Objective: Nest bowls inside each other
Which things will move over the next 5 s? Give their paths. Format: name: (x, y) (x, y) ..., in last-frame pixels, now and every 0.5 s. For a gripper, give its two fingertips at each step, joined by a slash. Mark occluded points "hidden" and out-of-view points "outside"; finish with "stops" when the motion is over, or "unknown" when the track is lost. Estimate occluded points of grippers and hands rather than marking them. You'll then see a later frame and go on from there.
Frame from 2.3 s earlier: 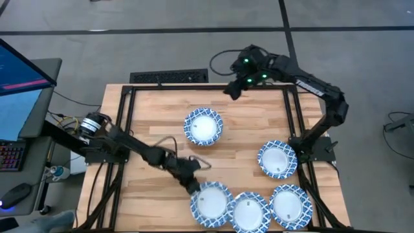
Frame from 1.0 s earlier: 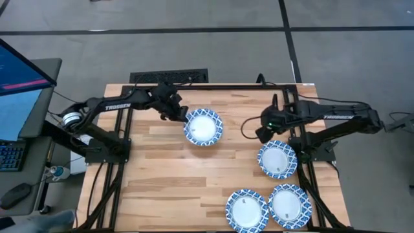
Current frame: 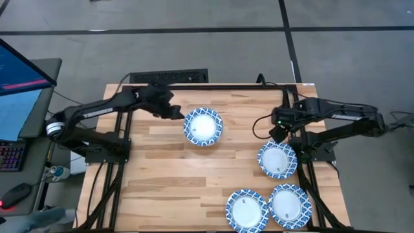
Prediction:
blue patterned paper bowl: (277, 159) (277, 159) (277, 159) (277, 159) (277, 159) (277, 159) (277, 159) (274, 154) (269, 147) (264, 140) (238, 132)
robot's left gripper: (180, 118)/(184, 118) (185, 119)/(187, 123) (192, 142)/(194, 147) (195, 140)/(196, 145) (192, 128)/(191, 135) (186, 110)/(184, 119) (183, 101)/(181, 110) (182, 96)/(181, 104) (182, 96)/(181, 104) (185, 97)/(185, 104) (187, 100)/(190, 105)
robot's right gripper: (278, 133)/(287, 126) (275, 138)/(281, 131) (272, 147)/(280, 143) (259, 146)/(267, 144) (255, 148)/(265, 146) (258, 149)/(269, 149) (257, 158)/(267, 159) (255, 166)/(266, 166) (263, 164)/(264, 164) (253, 147)/(253, 147) (232, 136)/(233, 135)

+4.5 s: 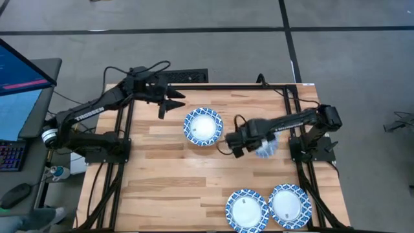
blue patterned paper bowl: (264, 140) (238, 132) (212, 125) (206, 123) stops
robot's left gripper: (185, 97)/(185, 104) (187, 100)/(190, 105) (173, 96)/(174, 102) (154, 93)/(156, 99) (150, 93)/(153, 98) (155, 93)/(157, 98) (157, 93)/(160, 98) (157, 94)/(160, 99) (168, 110)/(170, 115) (176, 118)/(178, 124) (176, 118)/(178, 124)
robot's right gripper: (253, 147)/(253, 147) (232, 136)/(233, 135) (226, 136)/(225, 135) (214, 134)/(214, 133) (219, 123)/(218, 121) (222, 132)/(221, 129) (225, 135)/(221, 124) (225, 132)/(226, 119) (248, 161)/(251, 149) (249, 183)/(252, 173) (243, 189)/(248, 180)

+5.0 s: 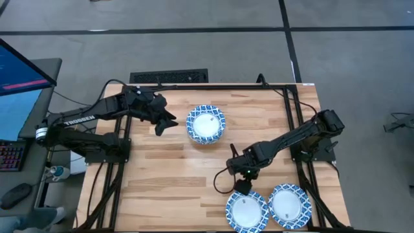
blue patterned paper bowl: (247, 211) (247, 211) (247, 211) (247, 211) (242, 198) (228, 165) (214, 132) (205, 116) (204, 124) stops
robot's right gripper: (243, 189)/(248, 180) (250, 197)/(255, 187) (253, 199)/(259, 189) (254, 200)/(259, 191) (256, 196)/(256, 195) (233, 171)/(234, 171) (218, 118)/(218, 118) (219, 116)/(220, 116) (218, 119)/(221, 117) (240, 108)/(247, 103) (268, 154)/(276, 150)

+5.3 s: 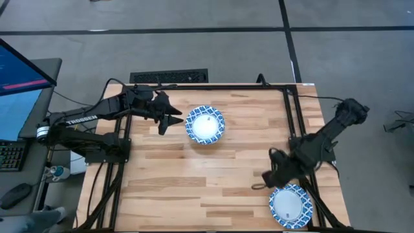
blue patterned paper bowl: (290, 206) (290, 206) (290, 206) (290, 206) (292, 206) (291, 203) (275, 183) (250, 152) (227, 126) (210, 119) (206, 124)
robot's left gripper: (182, 114)/(183, 120) (182, 114)/(183, 120) (182, 116)/(182, 123) (182, 117)/(181, 124) (182, 117)/(182, 124) (182, 117)/(182, 124) (184, 114)/(184, 121) (187, 117)/(188, 123) (190, 121)/(190, 128) stops
robot's right gripper: (274, 179)/(282, 175) (260, 203)/(270, 202) (266, 199)/(276, 199) (266, 207)/(276, 207) (271, 214)/(281, 214) (276, 214)/(276, 214) (260, 196)/(260, 196) (250, 153)/(250, 153) (240, 138)/(240, 138) (226, 127)/(226, 127) (225, 129)/(224, 127)

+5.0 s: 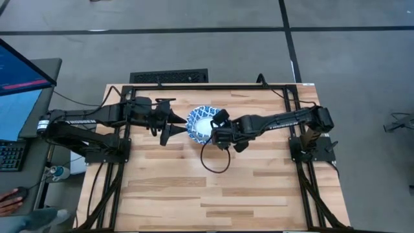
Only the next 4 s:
robot's left gripper: (187, 122)/(188, 129) (187, 122)/(188, 129) (187, 122)/(188, 128) (190, 117)/(190, 123) (191, 121)/(189, 126) (158, 113)/(149, 123) (112, 109)/(106, 121) (110, 119)/(107, 129) (121, 120)/(117, 130)
robot's right gripper: (225, 129)/(224, 127) (223, 126)/(222, 122) (226, 127)/(224, 122) (210, 117)/(210, 111) (223, 118)/(223, 112) (233, 115)/(233, 107) (275, 124)/(272, 115) (284, 128)/(282, 120) (283, 136)/(282, 129)

